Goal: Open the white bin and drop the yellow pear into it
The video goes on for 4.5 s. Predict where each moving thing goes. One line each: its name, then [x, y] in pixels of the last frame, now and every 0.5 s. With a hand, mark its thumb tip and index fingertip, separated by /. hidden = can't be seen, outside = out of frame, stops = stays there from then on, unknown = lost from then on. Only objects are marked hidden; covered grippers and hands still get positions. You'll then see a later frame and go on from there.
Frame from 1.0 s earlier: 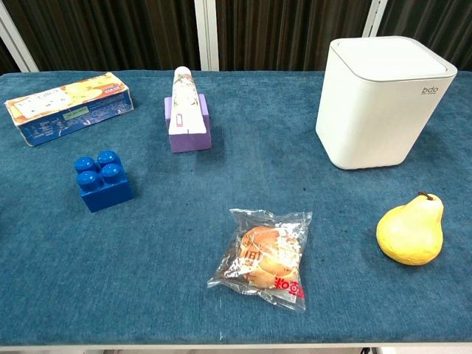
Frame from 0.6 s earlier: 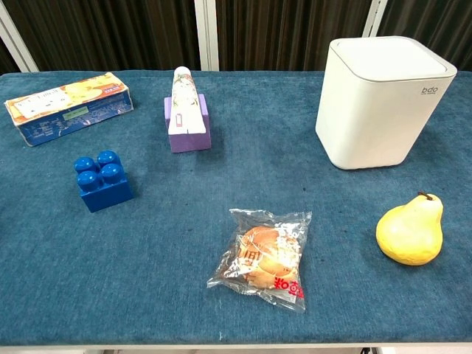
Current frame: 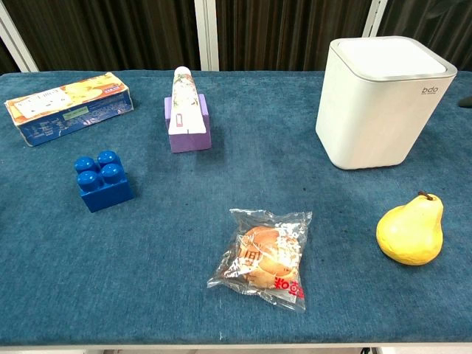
white bin lid: [391, 58] [391, 58] [396, 46] [379, 27] stops
yellow pear: [412, 232] [412, 232] [412, 232] [412, 232] [412, 232] [422, 221] [462, 21] [420, 21] hidden hidden
black robot hand: [459, 103]/[428, 15] [417, 131]/[385, 62] [428, 114]/[400, 36] outside [457, 267]/[396, 181] [439, 251]/[400, 195] outside [429, 54]/[414, 1] [448, 69]/[442, 0] outside

